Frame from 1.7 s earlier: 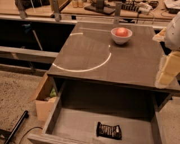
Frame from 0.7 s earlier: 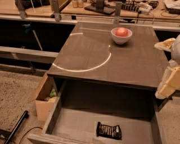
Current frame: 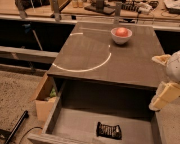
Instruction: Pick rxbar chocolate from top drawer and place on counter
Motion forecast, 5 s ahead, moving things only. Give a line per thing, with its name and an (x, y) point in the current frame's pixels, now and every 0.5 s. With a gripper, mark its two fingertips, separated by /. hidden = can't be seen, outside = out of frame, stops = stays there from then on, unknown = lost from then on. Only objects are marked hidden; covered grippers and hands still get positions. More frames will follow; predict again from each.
white robot gripper with yellow fingers: (152, 58)/(152, 108) (152, 69)/(153, 120) (149, 79)/(151, 131) (143, 88)/(145, 139) (134, 98)/(137, 143) (126, 99)/(128, 143) (122, 98)/(123, 143) (119, 95)/(119, 141) (116, 95)/(115, 139) (114, 97)/(112, 140) (112, 99)/(110, 141)

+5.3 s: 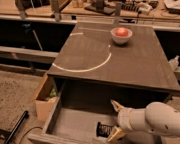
black rxbar chocolate bar: (109, 131) (109, 131) (109, 131) (109, 127) (109, 124) (110, 123) (111, 122) (117, 118) (123, 114) (129, 108) (137, 98)
white robot gripper with yellow fingers: (111, 101)/(108, 141) (110, 104)/(107, 141) (109, 107)/(105, 142) (105, 115)/(103, 132) (104, 118)/(103, 129) (104, 118)/(104, 128) (105, 120)/(105, 124) (111, 117)/(111, 121) (117, 113)/(117, 116) (123, 106)/(123, 109) (130, 94)/(130, 98)

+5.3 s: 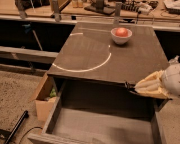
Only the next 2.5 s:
black rxbar chocolate bar: (142, 91) (135, 74) (124, 63) (120, 62) (118, 64) (118, 67)
white robot gripper with yellow fingers: (135, 87)/(135, 90) (129, 70)/(129, 74) (118, 60)/(118, 64) (114, 60)/(114, 64) (116, 56)/(116, 68) (128, 44)/(125, 74)

